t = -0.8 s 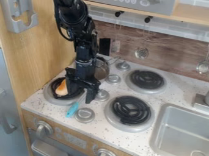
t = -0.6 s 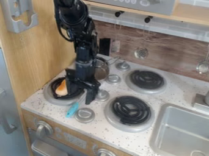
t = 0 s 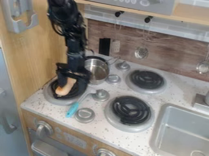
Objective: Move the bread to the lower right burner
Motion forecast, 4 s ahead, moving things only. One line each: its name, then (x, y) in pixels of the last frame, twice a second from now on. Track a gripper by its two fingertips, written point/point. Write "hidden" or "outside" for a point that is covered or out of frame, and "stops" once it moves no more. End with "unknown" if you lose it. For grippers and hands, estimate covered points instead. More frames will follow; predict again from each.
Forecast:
orange and cream toy bread: (65, 87) (65, 87) (65, 86) (65, 86) (77, 91) (106, 103) (118, 106) (125, 109) (130, 114)
black robot gripper: (62, 87)/(81, 93) (48, 84)/(67, 88) (50, 88)/(68, 91) (53, 92)/(69, 94) (66, 99)/(81, 101) (96, 109)/(112, 115) (106, 112)/(122, 118) (112, 115)/(128, 122) (117, 121)/(132, 128)

